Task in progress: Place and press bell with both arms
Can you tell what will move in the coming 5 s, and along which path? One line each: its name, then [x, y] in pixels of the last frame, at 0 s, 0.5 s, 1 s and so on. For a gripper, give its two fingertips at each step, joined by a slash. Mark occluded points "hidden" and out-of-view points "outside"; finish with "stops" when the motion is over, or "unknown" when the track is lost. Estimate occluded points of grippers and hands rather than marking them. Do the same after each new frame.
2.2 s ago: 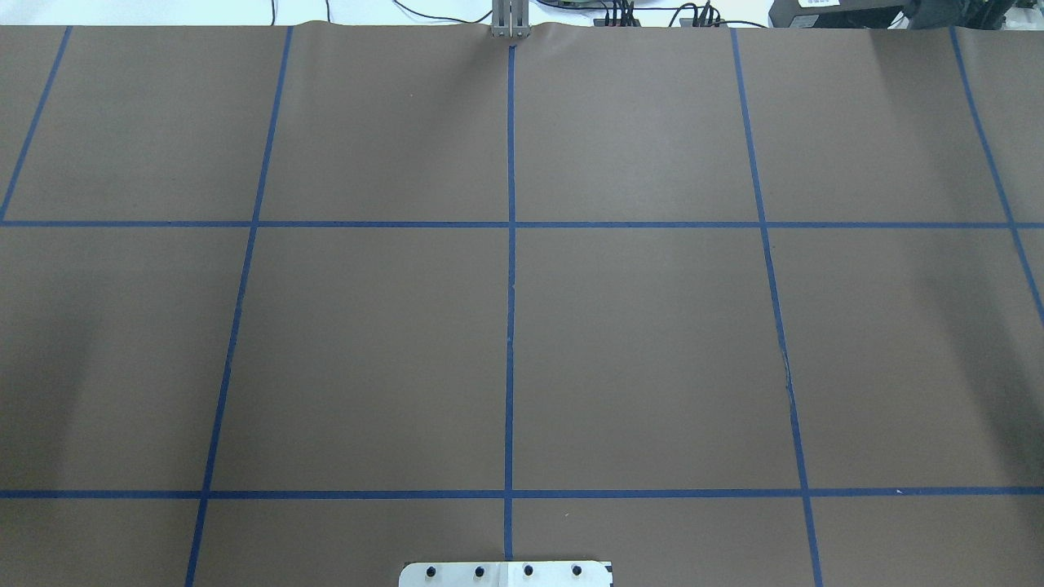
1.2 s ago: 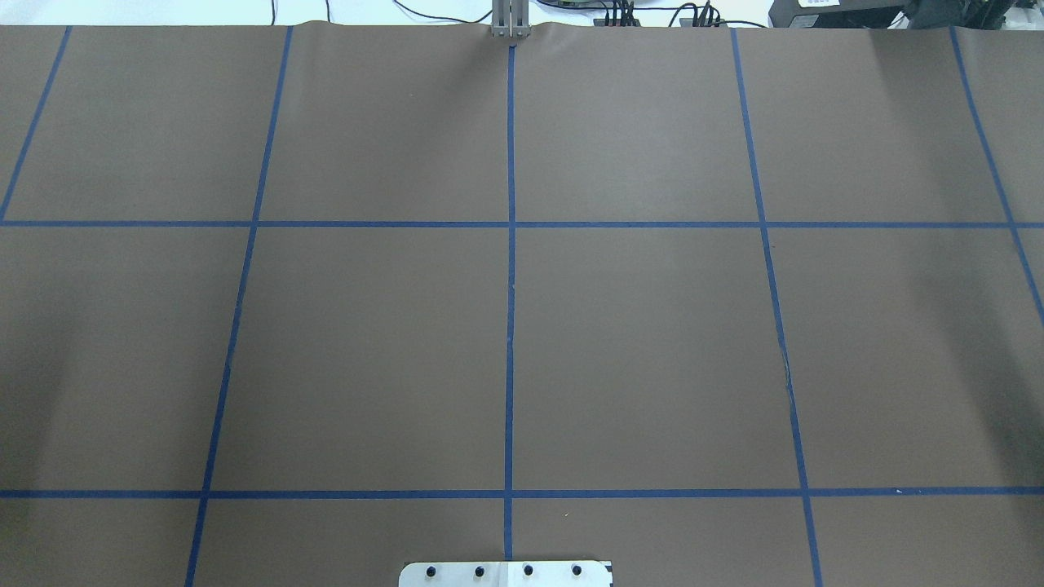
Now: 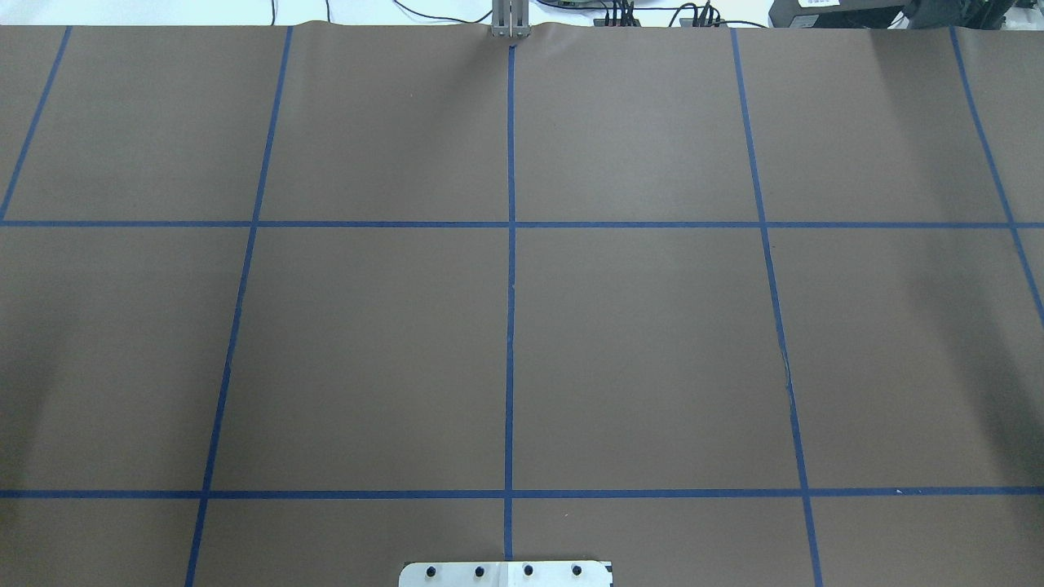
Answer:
light blue bell: hidden hidden hidden hidden hidden hidden hidden hidden [274, 290] [436, 290] hidden
robot's left gripper: outside outside outside outside outside outside outside [70, 371]/[113, 378] [246, 281]/[290, 288] [417, 274]/[462, 278] [493, 312]/[536, 314]

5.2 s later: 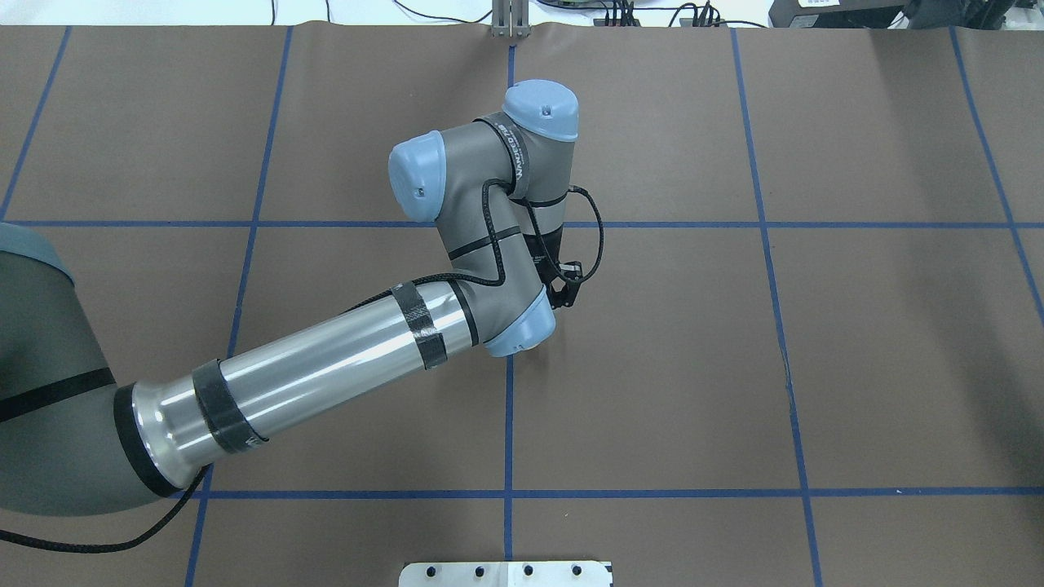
robot's left gripper: [499, 320]/[542, 322] [490, 325]/[532, 326] [488, 326]/[530, 328] [487, 332]/[532, 333] [481, 307]/[540, 309] [440, 248]/[506, 245] [322, 219]/[390, 216] [269, 207]/[336, 207] [241, 206]/[308, 209] stops
robot's right gripper: outside outside outside outside outside [991, 235]/[1038, 222] [810, 203]/[867, 194] [632, 263]/[678, 260] [566, 313]/[566, 313] [519, 325]/[519, 325] [514, 339]/[514, 339]

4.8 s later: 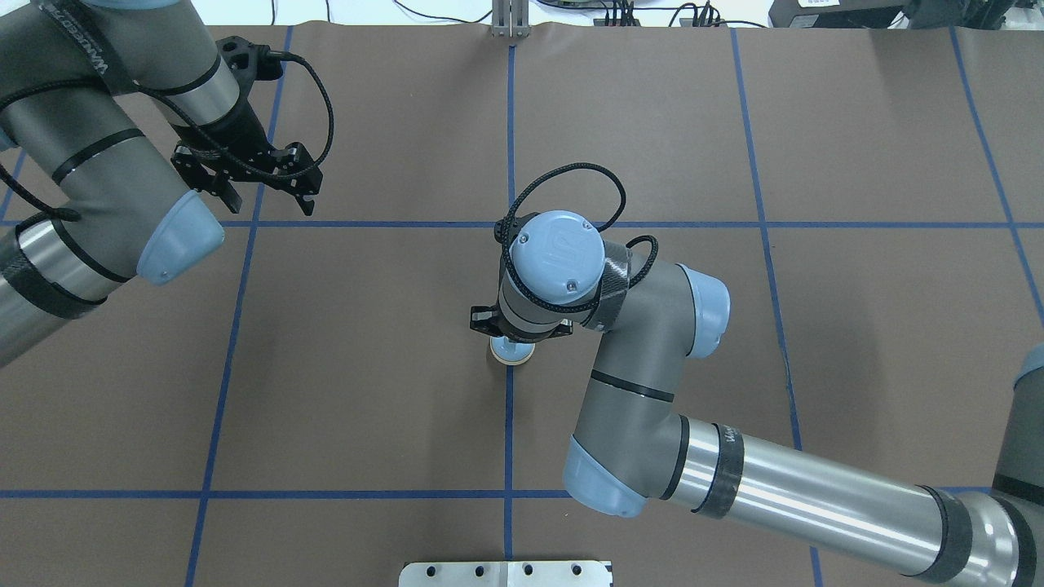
robot's left gripper: [240, 208]/[307, 210] [241, 207]/[307, 209] [241, 206]/[308, 208] [220, 205]/[288, 208] [103, 196]/[170, 207] outside outside outside outside outside outside
robot's right gripper: [514, 334]/[514, 334] [515, 341]/[515, 341] [520, 328]/[520, 328] [638, 272]/[638, 272] [821, 233]/[839, 233] [1005, 213]/outside outside outside outside outside outside

